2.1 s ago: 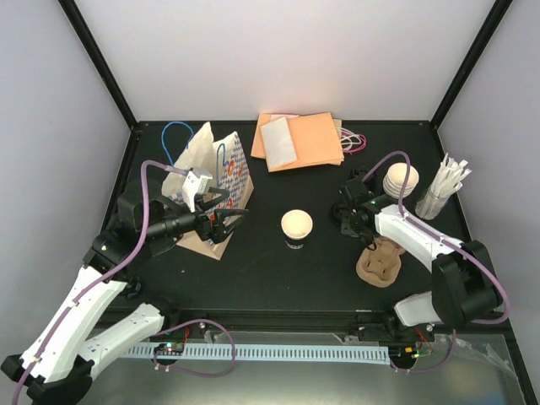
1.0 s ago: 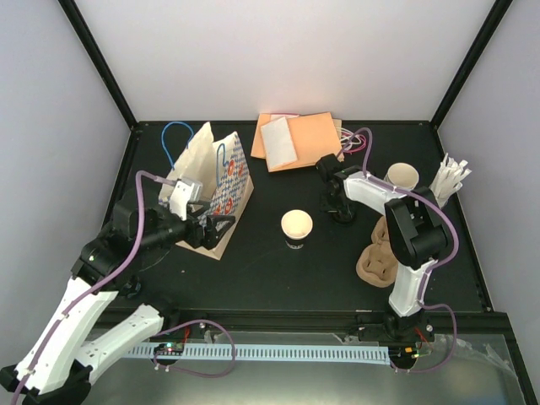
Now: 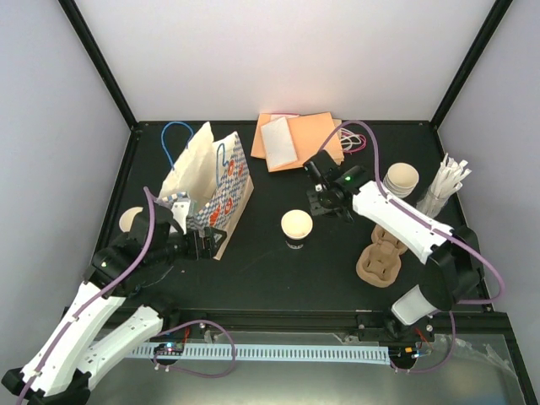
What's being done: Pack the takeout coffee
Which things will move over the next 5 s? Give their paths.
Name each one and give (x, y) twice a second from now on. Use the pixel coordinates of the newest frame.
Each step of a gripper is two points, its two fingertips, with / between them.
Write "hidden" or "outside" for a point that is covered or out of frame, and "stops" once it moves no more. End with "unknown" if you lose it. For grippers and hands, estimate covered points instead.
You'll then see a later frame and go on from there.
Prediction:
black plastic cup lid: (328, 202) (304, 215) (296, 224) stops
robot's left gripper: (198, 234)/(226, 234) (227, 238)/(247, 245) (230, 237)/(249, 245) (230, 237)/(249, 245) (231, 237)/(250, 245) (233, 234)/(252, 243) (243, 230)/(261, 241) (244, 222)/(265, 232) (239, 217)/(262, 226) stops
robot's right gripper: (321, 202)/(322, 202) (299, 215)/(299, 215) (289, 226)/(289, 225) (287, 228)/(288, 227) (284, 226)/(289, 222) (290, 199)/(297, 195) (284, 214)/(313, 194) (285, 230)/(311, 211) (283, 234)/(309, 215) (281, 230)/(306, 212) (283, 229)/(305, 213)

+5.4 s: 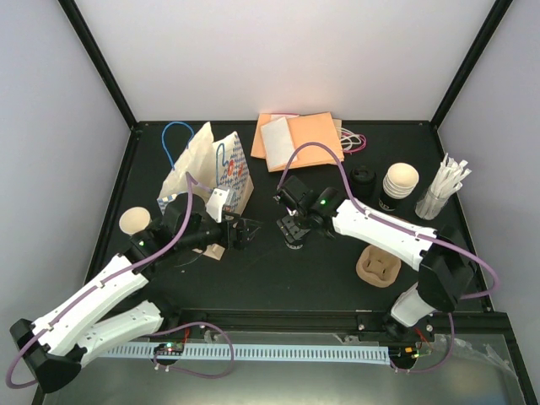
black paper coffee cup: (296, 230) (296, 230) (296, 230) (296, 230) (296, 231) (297, 232) (299, 236) (302, 242) stops
black plastic cup lid: (296, 224) (296, 224) (296, 224) (297, 224) (297, 225) (298, 226) (301, 231) (303, 236) stops
robot's left gripper: (239, 217)/(263, 226) (239, 217)/(264, 226) (239, 217)/(264, 226) (240, 217)/(264, 225) (240, 216)/(264, 225) (245, 217)/(269, 225) (256, 219)/(279, 226) (263, 216)/(284, 220) (264, 221)/(283, 224) (267, 230)/(282, 231) (276, 231)/(286, 230)
robot's right gripper: (286, 228)/(306, 213) (286, 229)/(307, 214) (287, 229)/(308, 213) (287, 230)/(308, 215) (288, 229)/(307, 216) (288, 230)/(307, 217) (295, 238)/(312, 225) stops

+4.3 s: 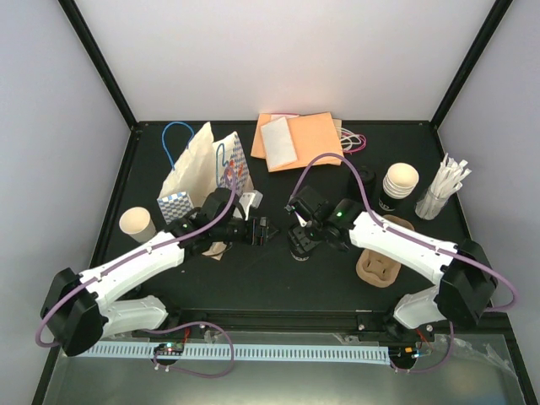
robot's left gripper: (263, 229)/(280, 231) (275, 232)/(286, 231) (280, 232)/(288, 231) (285, 230)/(289, 230) (287, 230)/(290, 229) (282, 230)/(289, 229) (286, 224)/(295, 222) (289, 223)/(297, 222) (289, 222)/(297, 221) (285, 224)/(296, 223) (283, 233)/(294, 232)

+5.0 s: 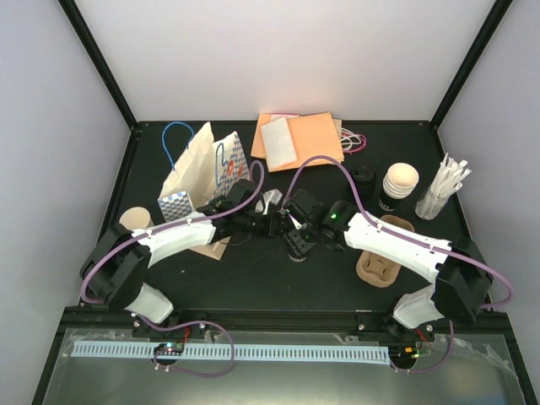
robot's left gripper: (284, 232)/(295, 231) (283, 234)/(294, 234) (284, 234)/(295, 234) (281, 231)/(298, 235) (286, 224)/(309, 238) (286, 225)/(310, 242) (290, 227)/(311, 246) (290, 228)/(309, 245) (290, 228)/(309, 245) (289, 218)/(314, 239) (266, 200)/(295, 222)
robot's right gripper: (290, 243)/(307, 229) (289, 245)/(309, 229) (292, 240)/(315, 225) (315, 242)/(328, 239) (316, 241)/(322, 240) (316, 239)/(321, 239) (314, 239)/(319, 239) (314, 239)/(318, 239) (315, 239)/(322, 238) (321, 230)/(336, 228) (316, 230)/(338, 223)

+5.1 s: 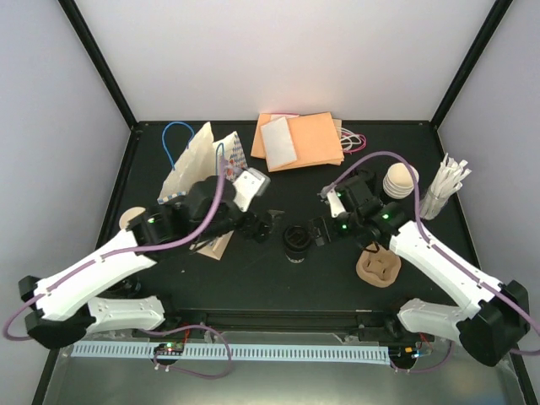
black paper coffee cup: (296, 244) (296, 244) (296, 244) (296, 244) (296, 244) (296, 244) (296, 244) (296, 241) (295, 233) (294, 225) (296, 216)
black plastic cup lid: (296, 238) (296, 238) (296, 238) (296, 238) (296, 238) (296, 238) (296, 238) (296, 235) (296, 227) (295, 219) (298, 211)
robot's left gripper: (252, 192)/(282, 213) (200, 181)/(235, 193) (164, 177)/(204, 183) (139, 177)/(181, 179) (134, 178)/(178, 179) (134, 178)/(177, 179) (134, 180)/(177, 181) (136, 182)/(179, 184) (146, 182)/(187, 187) (142, 177)/(181, 180) (157, 173)/(184, 173)
robot's right gripper: (306, 232)/(333, 222) (289, 244)/(315, 226) (287, 248)/(312, 229) (287, 246)/(310, 229) (288, 246)/(309, 228) (287, 245)/(307, 229) (287, 244)/(306, 229) (289, 242)/(307, 227) (289, 236)/(307, 221) (288, 228)/(307, 214) (291, 220)/(310, 205)

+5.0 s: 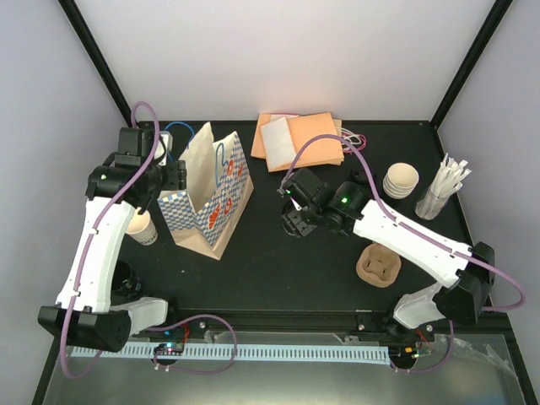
checkered paper bag with blue handles: (208, 192) (209, 192) (225, 193) (247, 204) (256, 214) (257, 216) (259, 221) (266, 234) (267, 242) (264, 245) (265, 256)
black paper coffee cup: (296, 216) (300, 210) (311, 197) (326, 181) (319, 188) (295, 211) (274, 231) (272, 240) (285, 241) (284, 252) (270, 263)
black plastic cup lid: (298, 211) (302, 205) (313, 193) (329, 178) (322, 186) (298, 209) (277, 231) (274, 240) (286, 241) (284, 254) (270, 266)
brown pulp cup carrier: hidden hidden (237, 208) (248, 218) (256, 225) (257, 226) (260, 227) (269, 233) (272, 243) (270, 236) (272, 245)
robot's left gripper: (157, 173)/(184, 173) (180, 170)/(181, 170) (198, 175)/(199, 175) (215, 184)/(216, 184) (230, 187)/(230, 187) (233, 186)/(233, 186) (239, 190)/(240, 190) (249, 202)/(250, 202) (248, 208)/(248, 208) (242, 210)/(242, 210) (242, 201)/(249, 218)
robot's right gripper: (290, 221)/(309, 205) (295, 216)/(314, 201) (304, 205)/(325, 189) (327, 187)/(352, 172) (328, 170)/(355, 153) (290, 204)/(307, 180) (276, 244)/(287, 219) (273, 247)/(283, 221) (279, 243)/(289, 218) (275, 258)/(282, 233) (272, 282)/(275, 257)

